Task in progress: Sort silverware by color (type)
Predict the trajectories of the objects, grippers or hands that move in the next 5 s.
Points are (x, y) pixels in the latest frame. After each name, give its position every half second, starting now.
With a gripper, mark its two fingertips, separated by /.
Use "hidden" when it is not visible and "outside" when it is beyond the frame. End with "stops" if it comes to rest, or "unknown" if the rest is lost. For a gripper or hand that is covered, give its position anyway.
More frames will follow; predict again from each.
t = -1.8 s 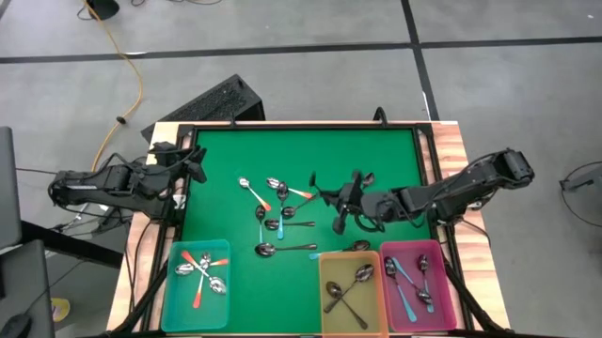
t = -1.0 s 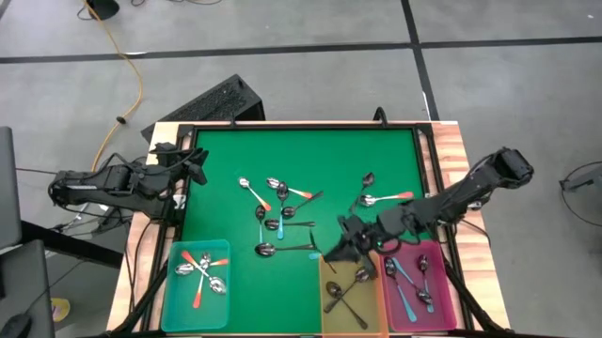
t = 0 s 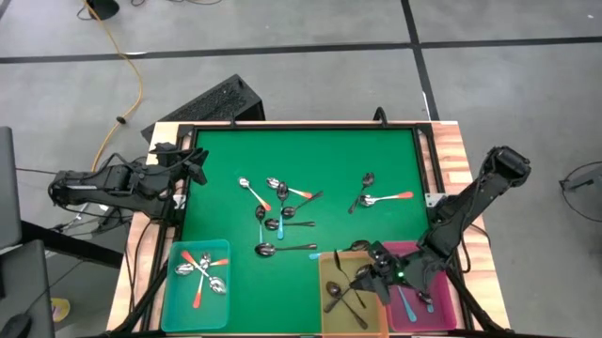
black spoon: (349, 280) (347, 285) (350, 292) (358, 292) (357, 284) (357, 283) (354, 286) (351, 290) stops
robot's right gripper: (351, 287)/(351, 287) (352, 289)/(352, 289) (350, 304)/(351, 303) (363, 303)/(363, 302) (358, 292)/(358, 292) (360, 290)/(360, 290) (358, 287)/(358, 287) (357, 296)/(358, 295) (351, 294)/(353, 290) (351, 300)/(354, 293) (351, 286)/(352, 279)

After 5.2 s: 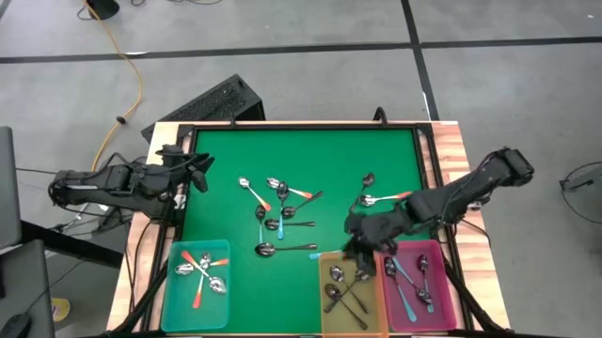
robot's left gripper: (210, 155)/(214, 158) (224, 160)/(228, 164) (239, 168)/(241, 173) (240, 169)/(242, 174) (241, 155)/(243, 161) (238, 146)/(240, 151) (248, 152)/(251, 157) (249, 157)/(251, 162) (253, 166)/(255, 171) (253, 171)/(255, 176) (257, 179)/(258, 185)
robot's right gripper: (343, 262)/(343, 255) (321, 210)/(323, 202) (314, 200)/(316, 191) (315, 196)/(317, 187) (350, 163)/(352, 154) (348, 174)/(350, 166) (337, 192)/(339, 185) (335, 194)/(338, 187) (342, 195)/(346, 189) (366, 196)/(371, 190) (371, 195)/(375, 189)

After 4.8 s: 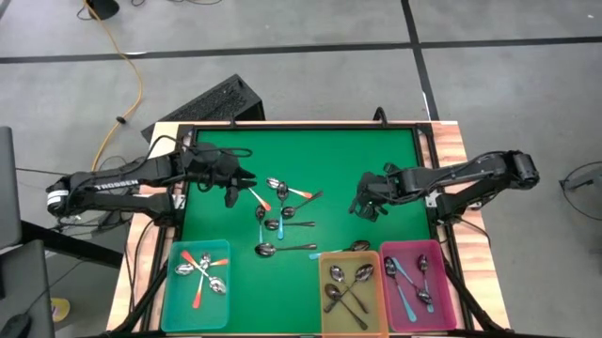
silver spoon with orange handle: hidden hidden (385, 198) (386, 199) (388, 203) (378, 199) (346, 199) (297, 200) (249, 202) (228, 234) (227, 241)
robot's left gripper: (256, 177)/(257, 183) (256, 174)/(258, 180) (256, 172)/(258, 178) (256, 172)/(257, 178) (256, 172)/(257, 178) (257, 170)/(259, 175) (261, 166)/(262, 171) (245, 141)/(246, 147) (194, 128)/(191, 135) (175, 121)/(171, 127) (175, 114)/(171, 120)
robot's right gripper: (367, 194)/(371, 188) (379, 203)/(381, 197) (378, 198)/(382, 192) (382, 204)/(386, 199) (383, 202)/(385, 201) (373, 196)/(373, 196) (335, 188)/(336, 188) (301, 172)/(301, 172) (245, 201)/(245, 200) (221, 239)/(220, 238) (221, 242)/(220, 242)

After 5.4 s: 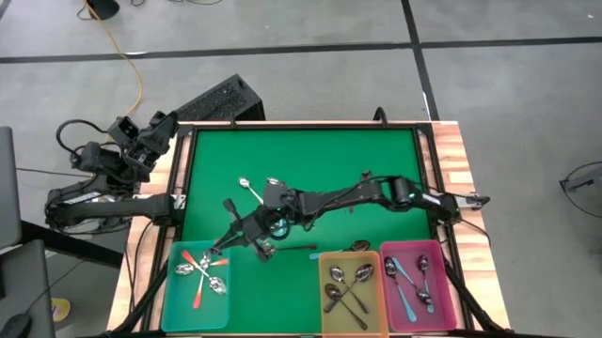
silver spoon with orange handle: (225, 247) (222, 249) (219, 252) (217, 253) (216, 252) (216, 250) (215, 249) (214, 247) (212, 258) (208, 265) (204, 271)
robot's left gripper: (176, 112)/(173, 117) (181, 114)/(177, 119) (191, 114)/(189, 118) (193, 115)/(191, 118) (196, 117)/(195, 120) (197, 118)/(197, 121) (198, 118)/(197, 122) (200, 119)/(199, 123) (201, 120)/(200, 123) (203, 122)/(203, 125) (205, 125)/(205, 128)
robot's right gripper: (216, 250)/(216, 250) (207, 252)/(206, 251) (210, 261)/(210, 261) (211, 258)/(211, 257) (212, 256)/(212, 255) (212, 253)/(211, 253) (212, 252)/(212, 251) (212, 249)/(211, 248) (212, 247)/(210, 244) (211, 246)/(209, 241) (206, 232)/(204, 227)

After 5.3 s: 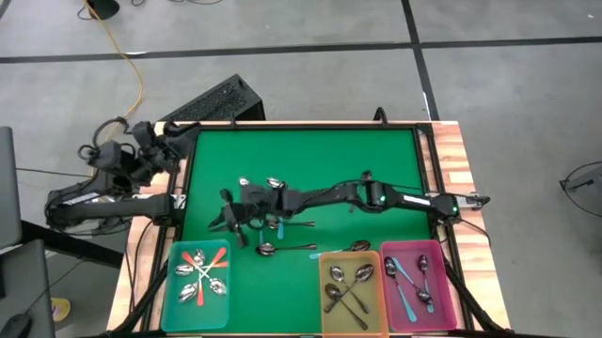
black spoon: hidden (300, 206) (300, 206) (300, 206) (300, 206) (300, 206) (300, 206) (300, 206) (300, 206) (310, 203) (323, 200)
robot's left gripper: (201, 124)/(200, 127) (176, 128)/(176, 132) (181, 130)/(182, 135) (205, 146)/(207, 150) (224, 154)/(227, 158) (230, 156)/(233, 161) stops
robot's right gripper: (209, 230)/(208, 225) (262, 157)/(261, 151) (347, 137)/(347, 131) (377, 148)/(378, 143) (360, 175)/(361, 171) (347, 184)/(348, 179) (316, 203)/(318, 192) (278, 194)/(281, 183) (281, 189)/(286, 181) (282, 189)/(284, 185) (281, 186)/(281, 186)

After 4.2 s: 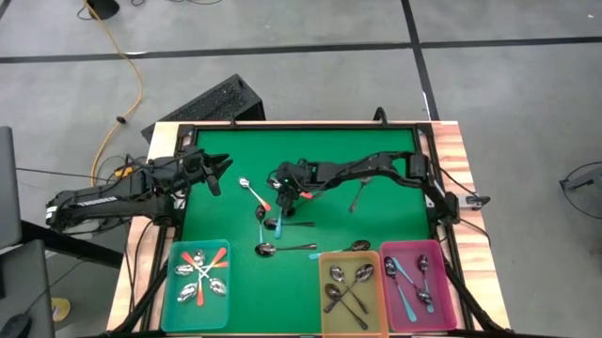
dark spoon with blue handle: (281, 208) (289, 208) (292, 206) (294, 191) (326, 185) (359, 211) (381, 252) (404, 293) (408, 293) (412, 292) (415, 292)
black spoon: (300, 206) (316, 202) (324, 200) stops
robot's right gripper: (281, 189)/(286, 182) (282, 187)/(282, 186) (280, 184)/(280, 184) (276, 170)/(276, 170) (300, 145)/(300, 145) (354, 168)/(354, 167) (377, 206)/(377, 206) (401, 242)/(402, 242) (417, 251)/(417, 251) (414, 252)/(414, 252) (412, 253)/(413, 252)

